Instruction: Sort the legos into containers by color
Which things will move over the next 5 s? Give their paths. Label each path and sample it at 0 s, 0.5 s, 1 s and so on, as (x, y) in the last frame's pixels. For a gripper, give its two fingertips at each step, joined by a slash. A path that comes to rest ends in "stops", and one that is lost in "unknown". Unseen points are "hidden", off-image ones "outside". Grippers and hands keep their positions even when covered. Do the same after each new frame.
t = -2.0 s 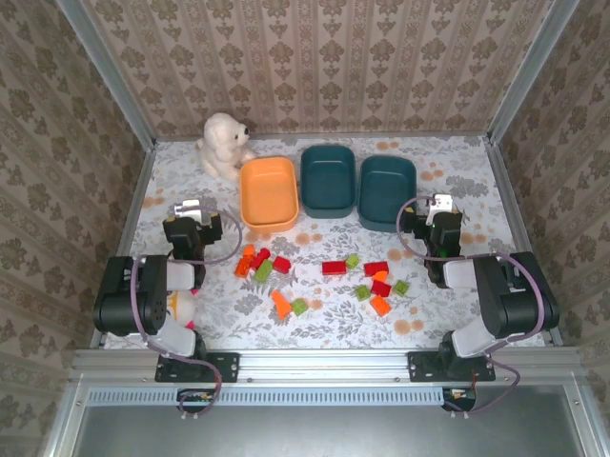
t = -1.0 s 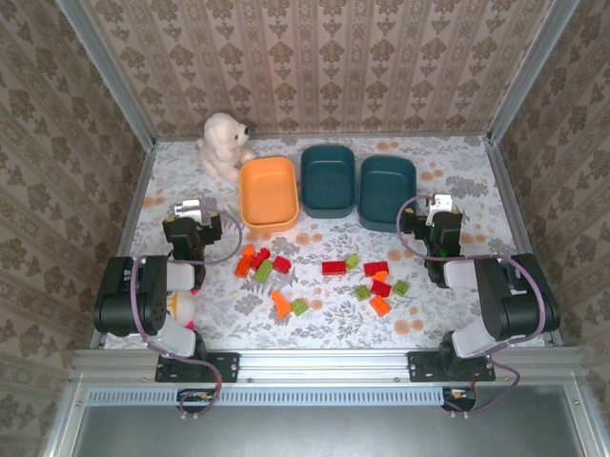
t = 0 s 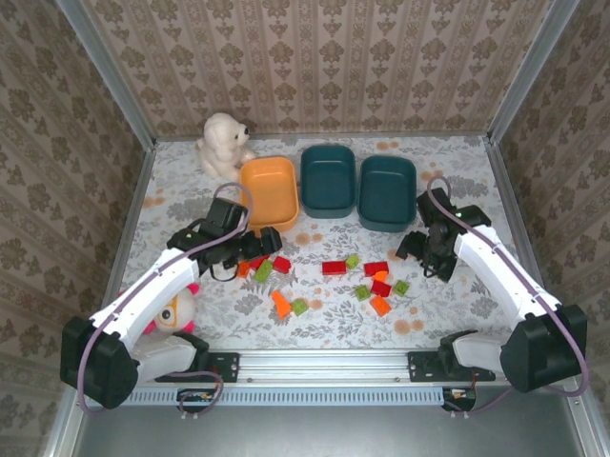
small green lego: (401, 288) (401, 288) (401, 287) (397, 241) (386, 204) (381, 199) (382, 198) hidden hidden hidden hidden
robot's left gripper: (245, 255)/(275, 244) (273, 256)/(298, 248) (283, 246)/(309, 242) (283, 231)/(309, 227) (279, 204)/(308, 197) (270, 209)/(300, 200) (237, 239)/(268, 228) (225, 277)/(251, 273) (228, 275)/(249, 274) (232, 271)/(248, 271) (235, 268)/(245, 268)
robot's right gripper: (405, 258)/(432, 273) (397, 281)/(417, 295) (394, 282)/(408, 292) (397, 241)/(406, 247) (382, 194)/(391, 198) (377, 195)/(389, 201) (367, 177)/(385, 185) (325, 231)/(343, 234) (319, 237)/(334, 236) stops

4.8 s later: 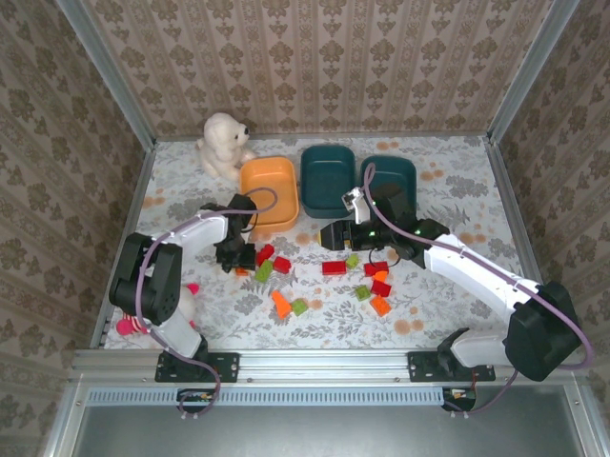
rectangular orange lego: (242, 267) hidden (271, 201) stops
short red lego: (380, 288) (380, 288) (380, 288) (380, 288) (380, 288) (380, 288) (380, 288) (357, 249) (333, 210) (324, 193) (323, 191)
robot's left gripper: (237, 269)/(247, 269) (232, 249)/(241, 248) (265, 194)/(273, 194) (261, 207)/(278, 205) (259, 196)/(282, 192) (268, 232)/(289, 229) (268, 236)/(289, 233) (269, 237)/(289, 233) (254, 219)/(275, 211) (243, 217)/(264, 207) (230, 248)/(252, 237)
robot's right gripper: (318, 239)/(334, 238) (316, 233)/(331, 232) (318, 219)/(335, 218) (342, 222)/(362, 223) (374, 273)/(403, 277) (373, 286)/(398, 295) (370, 285)/(391, 294) (375, 285)/(390, 291) (331, 209)/(347, 213) (322, 187)/(336, 191) (314, 185)/(333, 190)

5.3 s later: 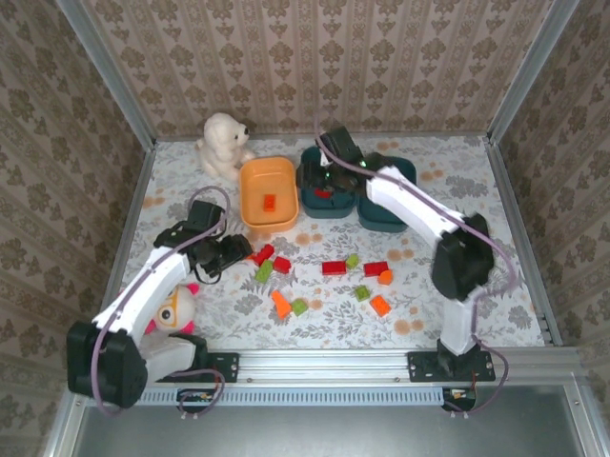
small orange lego: (249, 251) (249, 251) (253, 237) (259, 218) (264, 200) (283, 207) (287, 211) stops
robot's left gripper: (227, 264)/(246, 253) (233, 258)/(253, 251) (242, 251)/(255, 248) (242, 251)/(251, 250) (258, 197)/(266, 196) (274, 209)/(286, 206) (269, 204)/(287, 200) (261, 233)/(282, 229) (255, 238)/(276, 233) (255, 239)/(276, 234) (248, 229)/(270, 222)
robot's right gripper: (301, 180)/(322, 181) (312, 220)/(332, 218) (317, 219)/(336, 217) (319, 221)/(339, 219) (322, 219)/(342, 217) (333, 213)/(353, 211) (349, 232)/(372, 231) (367, 265)/(401, 262) (364, 269)/(396, 265) (365, 270)/(386, 268) (340, 214)/(361, 211)

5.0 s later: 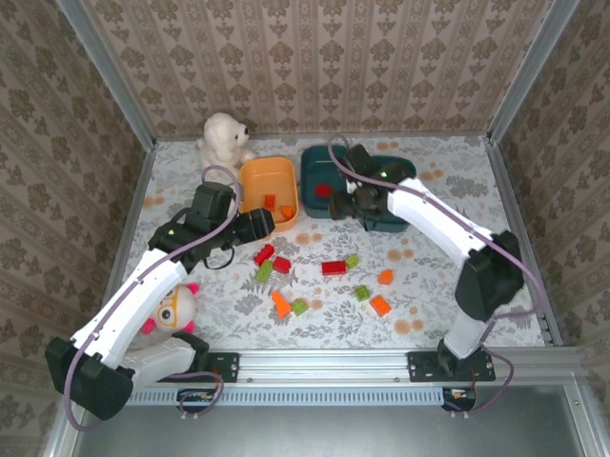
sloped orange lego: (281, 305) (281, 305) (281, 305) (281, 305) (281, 305) (280, 292) (276, 247) (275, 189) (282, 190) (285, 195) (286, 197)
robot's left gripper: (248, 229)/(270, 222) (246, 229)/(268, 222) (243, 239)/(265, 232) (246, 267)/(267, 258) (267, 307)/(283, 297) (277, 306)/(284, 302) (264, 239)/(271, 235) (274, 187)/(280, 184) (278, 192)/(288, 187) (270, 178)/(286, 170) (267, 230)/(285, 225)
robot's right gripper: (339, 212)/(360, 210) (317, 205)/(336, 204) (314, 198)/(340, 198) (315, 187)/(342, 182) (324, 271)/(345, 257) (323, 271)/(343, 257) (324, 253)/(346, 239) (323, 232)/(347, 221) (329, 229)/(354, 220) (338, 243)/(362, 234) (349, 244)/(365, 247)

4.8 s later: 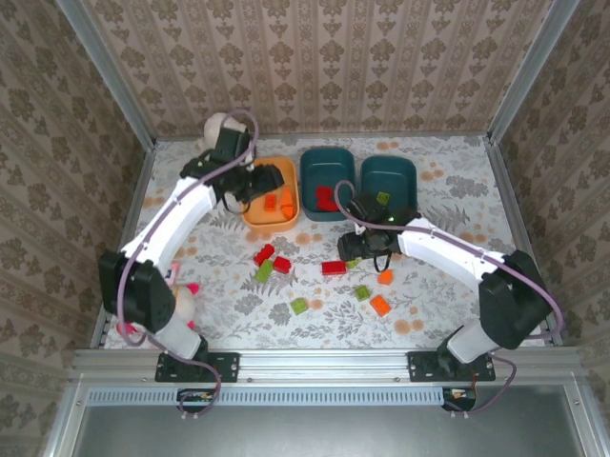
small green lego: (352, 261) (352, 261) (351, 260) (362, 236) (375, 213) (377, 211) (377, 214) hidden hidden hidden hidden
narrow red lego: (264, 254) (264, 254) (264, 254) (264, 254) (264, 254) (264, 254) (264, 254) (264, 254) (264, 254) (264, 254) (281, 228)
robot's left gripper: (263, 192)/(279, 184) (257, 240)/(275, 235) (253, 238)/(272, 232) (254, 238)/(273, 233) (281, 238)/(300, 234) (286, 235)/(305, 232) (276, 236)/(296, 234) (250, 254)/(269, 248) (254, 251)/(272, 252) (262, 252)/(271, 254) (264, 220)/(271, 222)
robot's right gripper: (346, 252)/(366, 248) (348, 250)/(366, 258) (347, 254)/(359, 262) (353, 241)/(359, 245) (386, 202)/(392, 204) (368, 205)/(381, 209) (364, 175)/(383, 178) (316, 243)/(338, 232) (319, 241)/(341, 231) (320, 240)/(342, 230) (329, 235)/(354, 227)

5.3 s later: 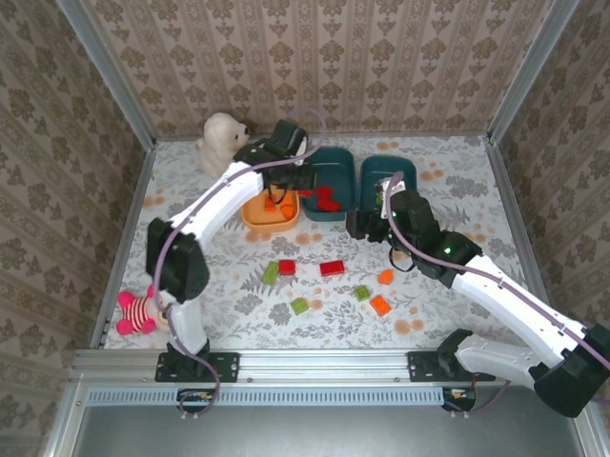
narrow red lego: (306, 189) (341, 189) (343, 191) stops
small green lego: (362, 292) (362, 292) (362, 292) (362, 292) (362, 293) (363, 293) (364, 253) (378, 233) (393, 213) stops
robot's left gripper: (301, 181)/(308, 182) (337, 183)/(343, 183) (335, 190)/(350, 190) (314, 165)/(332, 161) (269, 235)/(288, 232) (260, 242)/(279, 239) (265, 245)/(285, 242) (279, 243)/(299, 242) (307, 249)/(327, 255) (367, 289)/(383, 310) (370, 297)/(385, 322)
robot's right gripper: (351, 214)/(379, 211) (380, 211)/(408, 214) (383, 220)/(411, 223) (359, 253)/(386, 246) (352, 289)/(377, 281) (352, 295)/(369, 290) (357, 249)/(367, 247) (386, 202)/(396, 202) (384, 206)/(402, 205) (401, 184)/(432, 189) (437, 195)/(474, 209)

